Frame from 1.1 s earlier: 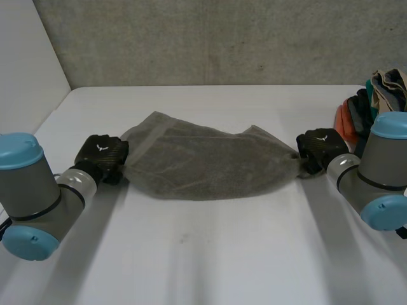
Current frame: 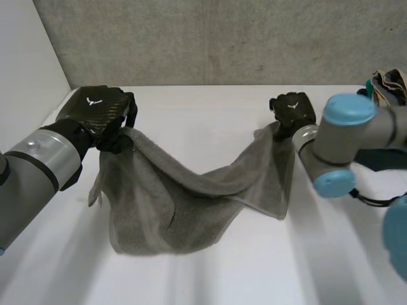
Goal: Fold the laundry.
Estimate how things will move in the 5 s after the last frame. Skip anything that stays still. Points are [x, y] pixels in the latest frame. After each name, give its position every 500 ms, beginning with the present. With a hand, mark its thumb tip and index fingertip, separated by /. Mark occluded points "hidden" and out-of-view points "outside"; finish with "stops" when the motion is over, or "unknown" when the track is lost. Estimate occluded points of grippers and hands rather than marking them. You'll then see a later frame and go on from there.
gray towel: [188, 194] [183, 185] [186, 177] [188, 179] [211, 160] [223, 60] [206, 120] [205, 142] [208, 155] [214, 178] [211, 144]
left robot hand: [127, 143]/[129, 130] [130, 115]/[131, 101] [140, 102]/[144, 86] [135, 114]/[138, 99] [129, 163]/[135, 151] outside [121, 138]/[127, 127] [110, 173]/[117, 162] [93, 177]/[102, 166] [87, 172]/[98, 160] [95, 141]/[100, 130]
right robot hand: [277, 138]/[273, 114] [283, 148]/[280, 101] [256, 210]/[249, 172] [269, 187]/[262, 170] [333, 170]/[316, 153] outside [296, 135]/[291, 123] [303, 161]/[297, 148] [313, 173]/[304, 160] [324, 187]/[310, 174] [312, 161]/[304, 148]

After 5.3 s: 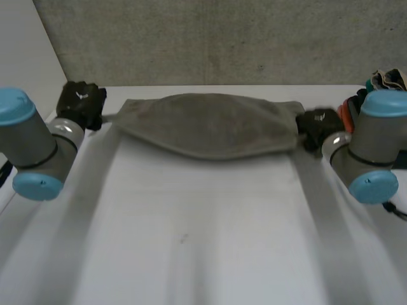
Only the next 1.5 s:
gray towel: [209, 125] [218, 132] [221, 134] [218, 129]
left robot hand: [99, 123]/[102, 112] [100, 121]/[103, 112] [100, 110]/[103, 100] [100, 93]/[103, 84]
right robot hand: [305, 145]/[300, 133] [304, 170]/[295, 146] [294, 181]/[287, 153] [279, 175]/[279, 152]

